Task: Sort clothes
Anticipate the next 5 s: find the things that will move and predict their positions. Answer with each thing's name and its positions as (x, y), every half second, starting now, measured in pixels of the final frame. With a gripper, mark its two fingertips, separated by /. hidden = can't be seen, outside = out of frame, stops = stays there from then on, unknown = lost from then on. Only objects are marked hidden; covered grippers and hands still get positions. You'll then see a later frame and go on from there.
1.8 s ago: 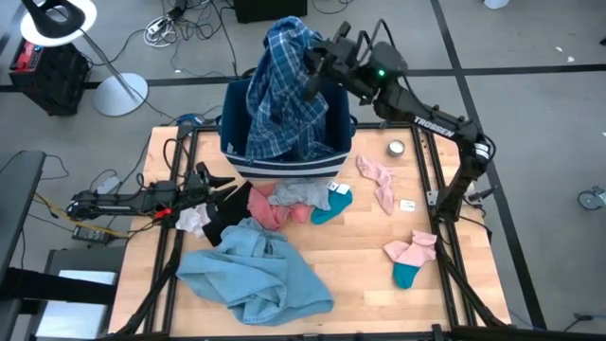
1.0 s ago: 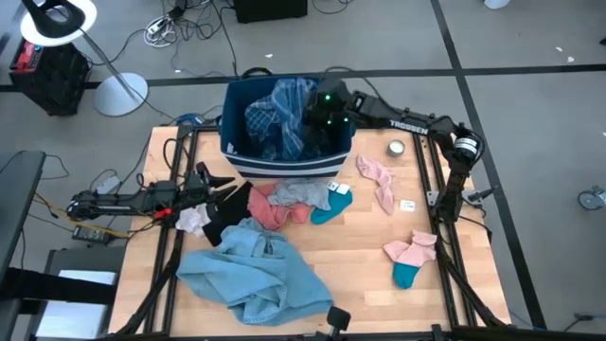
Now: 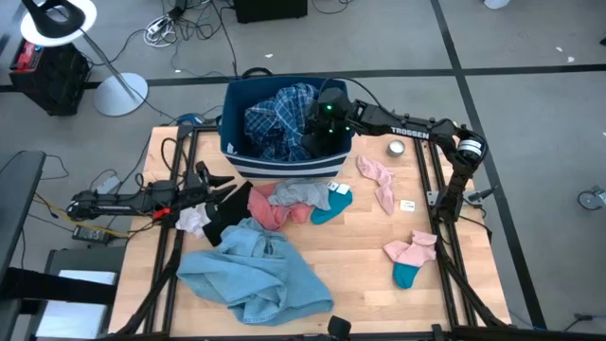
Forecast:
light blue denim garment: (257, 276) (257, 276) (257, 276) (257, 276) (257, 276) (257, 276) (257, 276) (257, 276) (257, 276) (257, 276) (262, 260)
robot's left gripper: (235, 178)/(237, 186) (231, 176)/(233, 183) (236, 172)/(238, 179) (245, 195)/(247, 203) (239, 219)/(241, 227) (234, 232)/(235, 241) (234, 222)/(238, 234) (231, 226)/(236, 240) (234, 237)/(238, 251) (240, 242)/(240, 243) (247, 236)/(247, 236)
robot's right gripper: (297, 134)/(302, 125) (306, 127)/(310, 117) (339, 139)/(342, 129) (369, 173)/(372, 164) (369, 203)/(371, 194) (359, 213)/(361, 203) stops

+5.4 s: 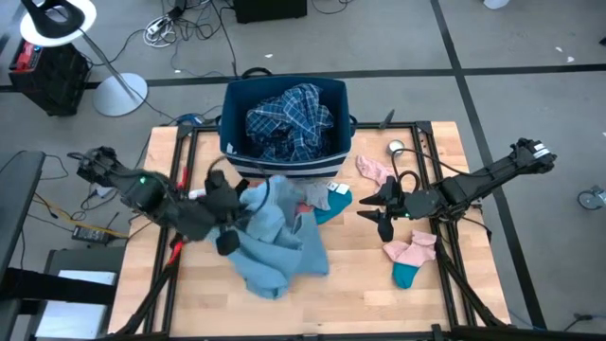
light blue denim garment: (269, 239) (278, 218) (278, 206) (269, 184) (258, 153) (250, 143) (259, 158) (267, 173) (273, 183) stops
robot's left gripper: (255, 208)/(255, 208) (261, 171)/(261, 171) (259, 156)/(259, 156) (256, 123)/(256, 123) (225, 58)/(225, 58) (227, 19)/(227, 19) (284, 74)/(284, 74) (273, 109)/(274, 110) (286, 123)/(290, 129) (296, 142)/(300, 147) (293, 124)/(297, 130)

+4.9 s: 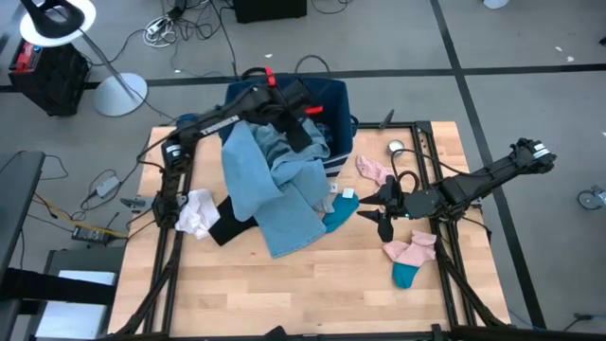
light blue denim garment: (275, 183) (275, 183) (275, 183) (275, 183) (275, 183) (275, 183) (275, 183) (275, 183) (276, 181) (278, 175) (281, 163)
robot's left gripper: (294, 127)/(298, 133) (289, 122)/(293, 130) (275, 162)/(278, 171) (255, 198)/(258, 206) (243, 212)/(246, 220) (237, 220)/(241, 227) (239, 225)/(242, 231) (240, 221)/(244, 227) (248, 212)/(252, 218) (268, 207)/(268, 207) (268, 145)/(268, 145)
robot's right gripper: (358, 213)/(360, 202) (358, 213)/(360, 202) (358, 213)/(360, 202) (354, 215)/(357, 205) (347, 209)/(351, 200) (345, 209)/(348, 199) stops

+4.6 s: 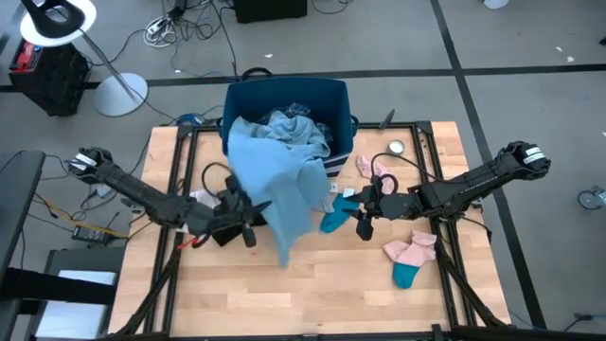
light blue denim garment: (278, 174) (281, 160) (284, 146) (287, 138) (290, 157) stops
robot's left gripper: (272, 200)/(272, 200) (264, 128)/(264, 128) (290, 72)/(290, 72) (304, 79)/(304, 79) (305, 137)/(305, 137) (310, 144)/(310, 144) (308, 139)/(312, 144) (297, 124)/(301, 129) (284, 146)/(287, 153) (279, 185)/(282, 193) (272, 212)/(275, 220)

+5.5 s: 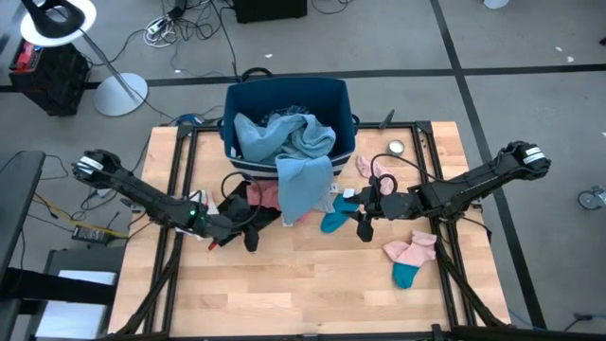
light blue denim garment: (294, 159) (294, 159) (295, 159) (297, 159) (301, 154) (298, 147) (293, 141) stops
robot's left gripper: (270, 215)/(272, 220) (277, 216)/(280, 221) (287, 209)/(290, 214) (306, 202)/(306, 202) (321, 162)/(321, 162) (299, 103)/(299, 103) (293, 124)/(293, 125) (295, 138)/(296, 140) (291, 135)/(295, 139) (294, 135)/(297, 141) (278, 130)/(282, 137)

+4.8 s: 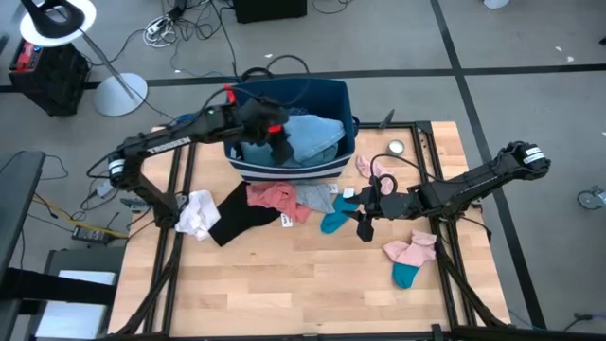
gray sock: (312, 195) (312, 195) (312, 195) (312, 195) (312, 195) (312, 195) (309, 195) (306, 200) (309, 196) (306, 177) (303, 165)
coral pink garment: (278, 200) (278, 200) (278, 200) (278, 200) (278, 200) (278, 200) (277, 201) (274, 204) (279, 211) stops
teal sock: (339, 211) (339, 211) (339, 211) (339, 211) (339, 211) (339, 211) (338, 213) (333, 219) stops
robot's left gripper: (285, 128)/(289, 134) (270, 138)/(273, 144) (257, 173)/(259, 180) (245, 194)/(247, 201) (246, 212)/(247, 220) (247, 216)/(248, 223) stops
robot's right gripper: (342, 212)/(345, 201) (342, 212)/(345, 202) (345, 213)/(347, 203) (346, 215)/(350, 205) (346, 219)/(349, 210) (325, 212)/(329, 203) (314, 206)/(319, 197) (310, 213)/(310, 212) (316, 198)/(316, 197) (319, 180)/(319, 179) (319, 127)/(319, 126)

